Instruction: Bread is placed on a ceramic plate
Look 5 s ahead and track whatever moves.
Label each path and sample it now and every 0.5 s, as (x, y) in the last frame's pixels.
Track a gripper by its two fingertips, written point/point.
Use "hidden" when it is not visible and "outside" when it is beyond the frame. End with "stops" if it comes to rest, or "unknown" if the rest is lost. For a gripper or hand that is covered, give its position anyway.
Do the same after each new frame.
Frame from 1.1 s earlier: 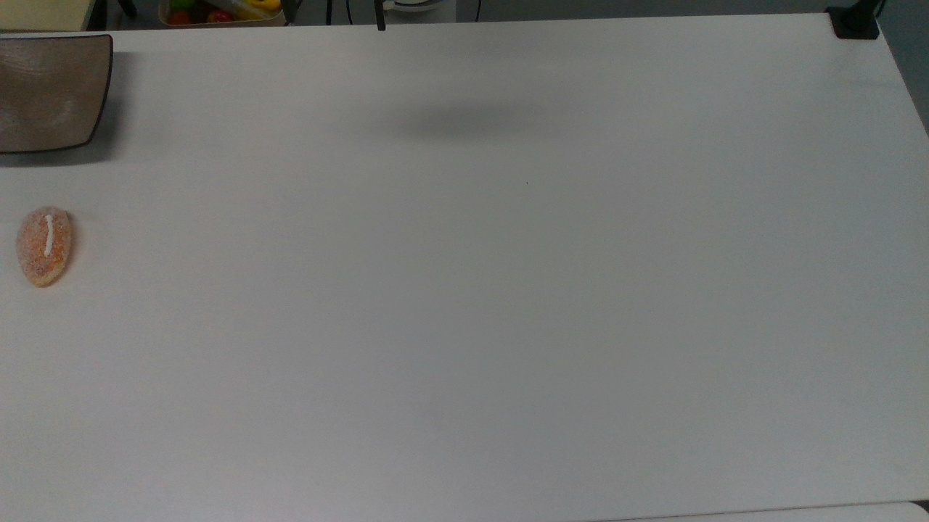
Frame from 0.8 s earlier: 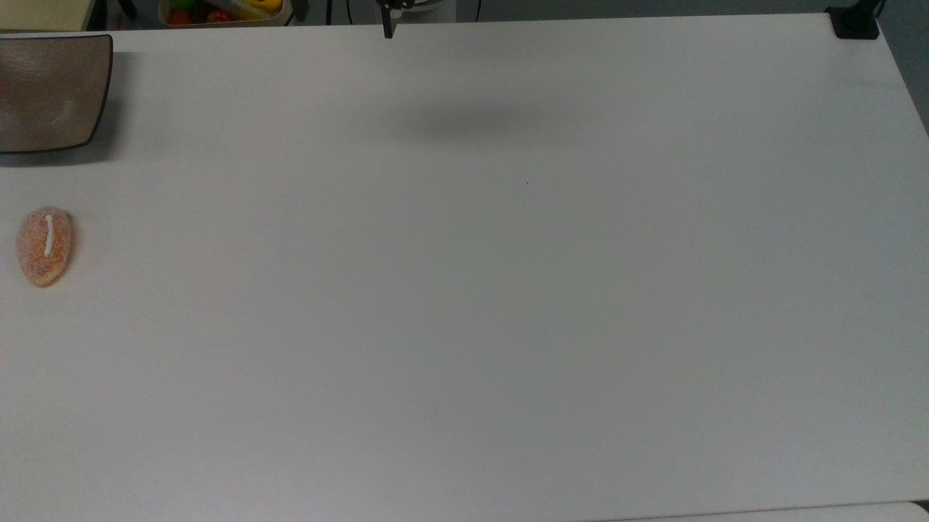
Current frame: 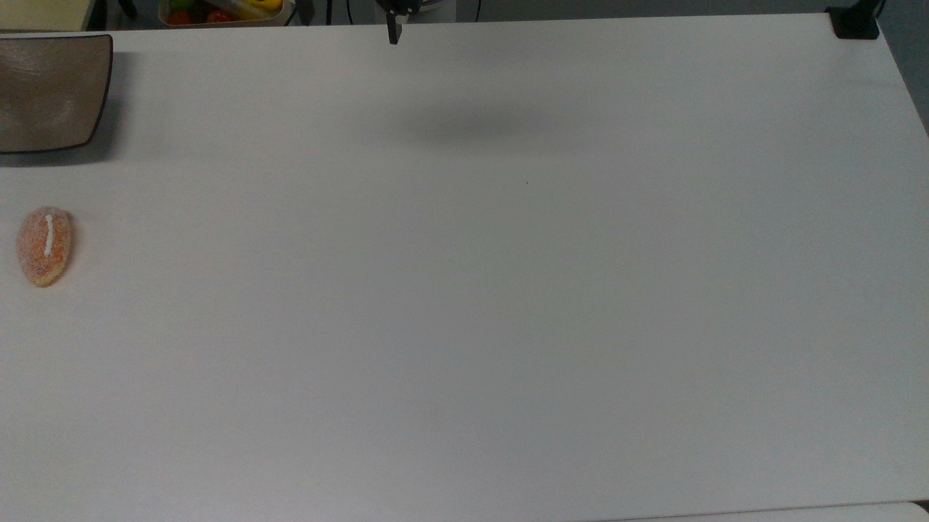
oval bread roll: (45, 246) (45, 246) (45, 246) (45, 246) (45, 246) (45, 246) (45, 246) (45, 246) (45, 246) (44, 249) (24, 238)
black two-finger gripper: (306, 25)/(393, 43) (276, 36)/(364, 53) (209, 67)/(298, 82) (108, 126)/(193, 146) (37, 166)/(117, 187) (7, 193)/(88, 211) (9, 223)/(88, 238) (9, 225)/(87, 240) (11, 231)/(84, 245) (20, 237)/(70, 246) (14, 228)/(40, 236)

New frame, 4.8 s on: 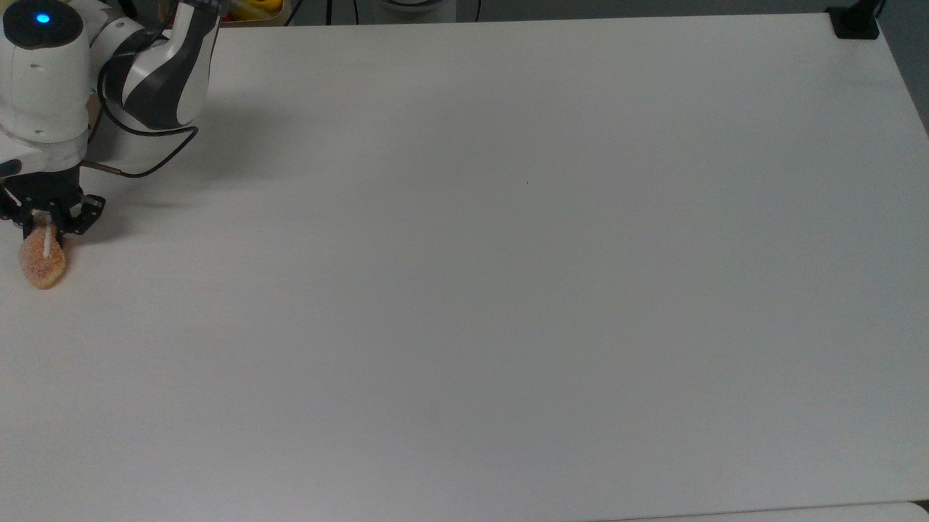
oval bread roll: (44, 251) (2, 223) (0, 144) (14, 117) (40, 106) stops
black two-finger gripper: (26, 239)/(61, 245) (1, 214)/(16, 226) (0, 129)/(13, 140) (3, 99)/(34, 109) (15, 84)/(58, 93) (16, 88)/(65, 99) (36, 90)/(109, 105) (154, 67)/(230, 81) (285, 64)/(370, 70) (306, 69)/(390, 74) (305, 68)/(389, 74)

